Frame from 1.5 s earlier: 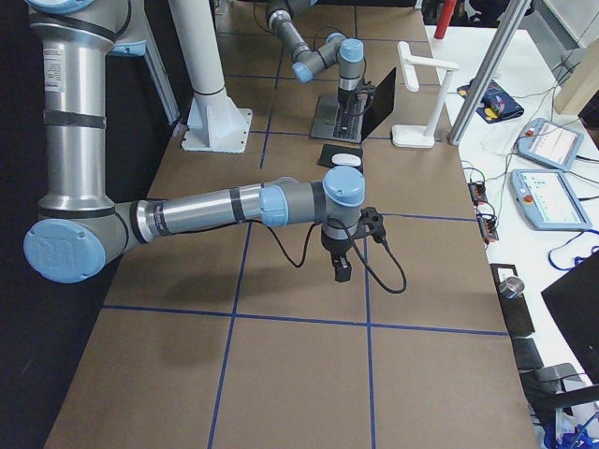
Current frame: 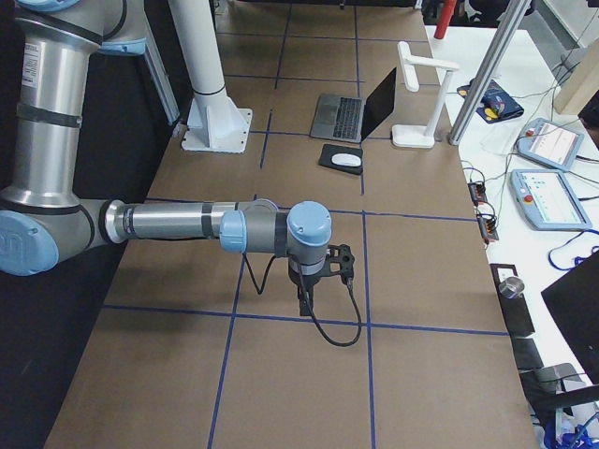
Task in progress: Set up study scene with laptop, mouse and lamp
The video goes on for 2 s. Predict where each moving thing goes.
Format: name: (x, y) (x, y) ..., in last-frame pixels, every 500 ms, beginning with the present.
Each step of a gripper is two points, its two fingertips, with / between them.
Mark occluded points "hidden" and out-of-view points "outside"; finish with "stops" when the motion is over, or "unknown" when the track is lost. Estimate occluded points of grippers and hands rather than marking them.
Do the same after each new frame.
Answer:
robot's left gripper: (346, 2)/(340, 11) outside/(328, 0) outside/(324, 1) stops

